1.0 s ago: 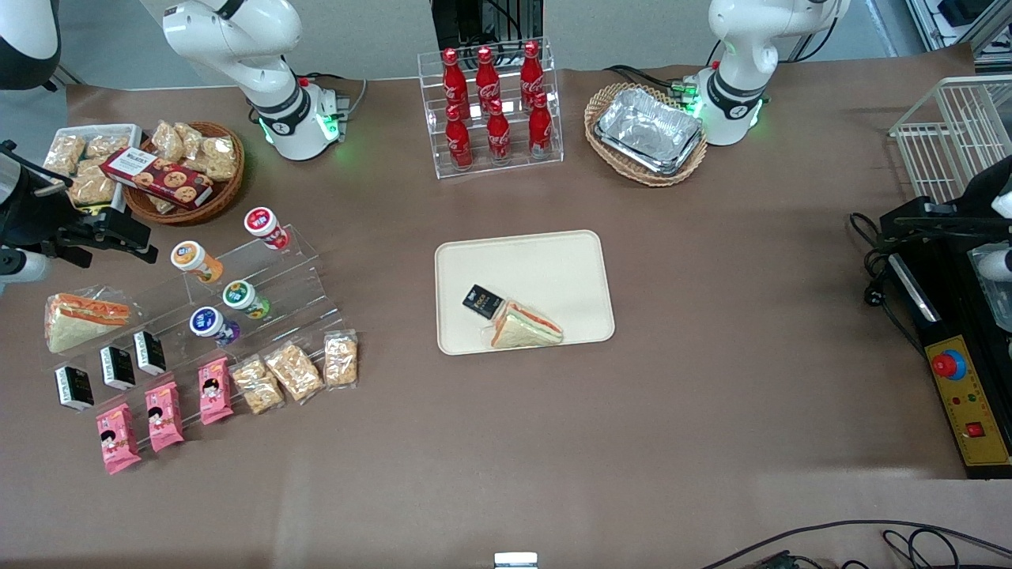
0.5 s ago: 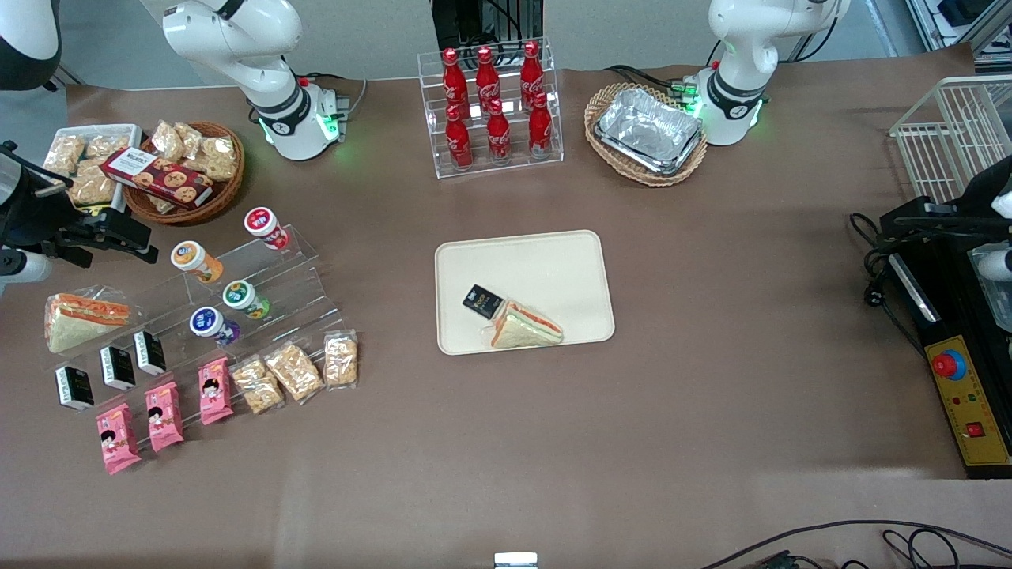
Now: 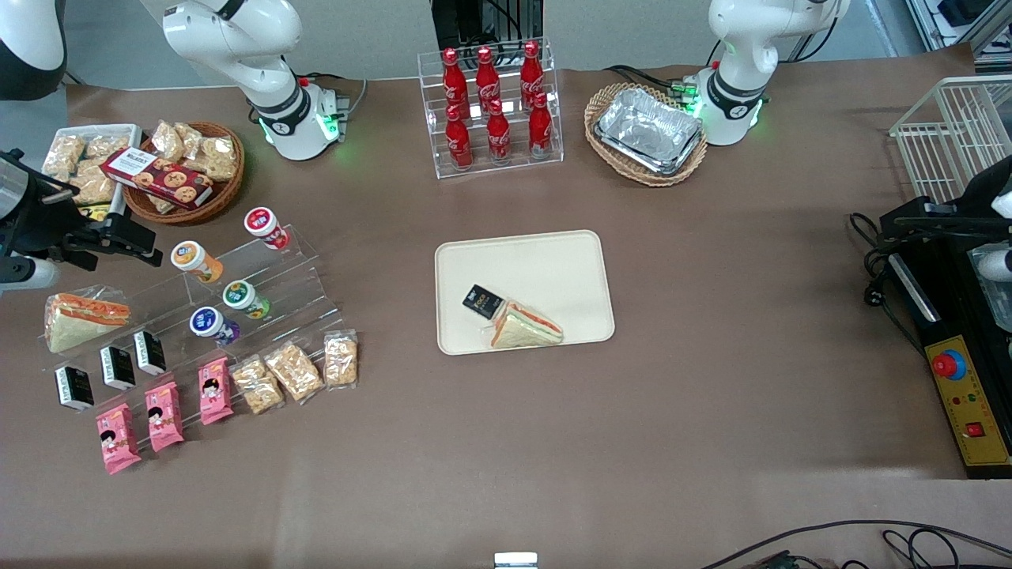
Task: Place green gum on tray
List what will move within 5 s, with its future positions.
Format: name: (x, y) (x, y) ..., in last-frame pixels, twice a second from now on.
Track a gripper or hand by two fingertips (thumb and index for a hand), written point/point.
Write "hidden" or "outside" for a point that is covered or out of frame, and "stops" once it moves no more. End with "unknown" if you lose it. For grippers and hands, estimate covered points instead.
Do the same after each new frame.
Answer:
gripper: (100, 264)/(159, 260) (101, 264)/(159, 260) (102, 262)/(161, 258) (116, 250)/(172, 246) (166, 269)/(216, 267) (207, 286)/(251, 285) (221, 284)/(263, 283) (223, 286)/(265, 286) (229, 292)/(268, 292) (237, 294)/(263, 294) (220, 282)/(247, 281)

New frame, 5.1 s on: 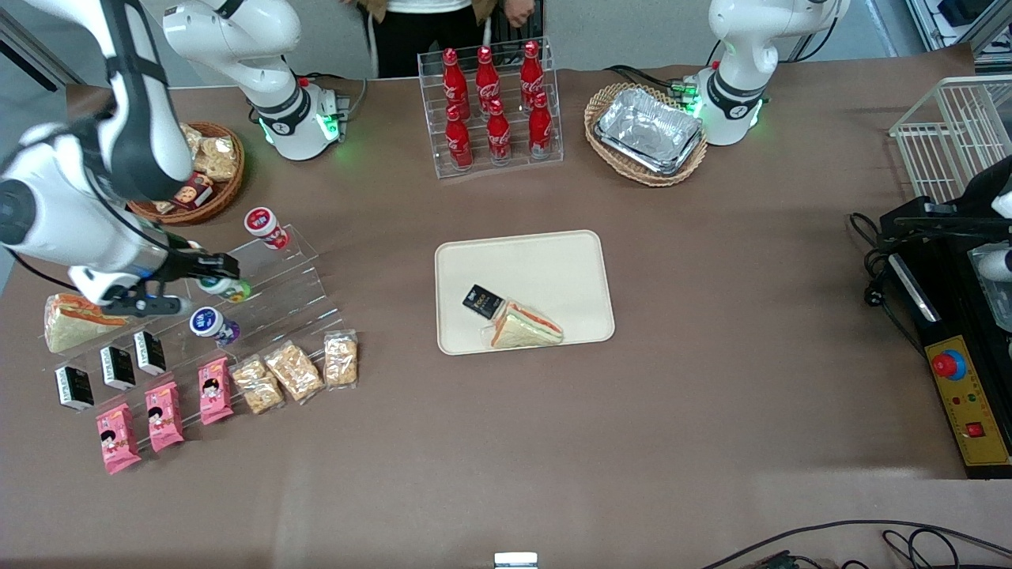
green gum bottle: (226, 286) (188, 264) (278, 239) hidden hidden hidden hidden hidden (473, 262) stops
human hand: (509, 19)/(516, 25) (510, 17)/(518, 24) (464, 19)/(480, 21) (480, 21)/(492, 24) (496, 22)/(506, 27) (511, 24)/(517, 30) (511, 23)/(518, 28) (511, 21)/(518, 27) (511, 21)/(518, 26) (510, 26)/(517, 31) (509, 30)/(516, 36)
gripper: (208, 275)/(236, 275) (163, 251)/(195, 249) (255, 224)/(287, 223) (381, 209)/(413, 210) (452, 237)/(479, 238) (460, 251)/(485, 251) (465, 257)/(490, 258) (458, 258)/(495, 259) (434, 259)/(477, 260) (343, 236)/(391, 237) (267, 235)/(317, 236)

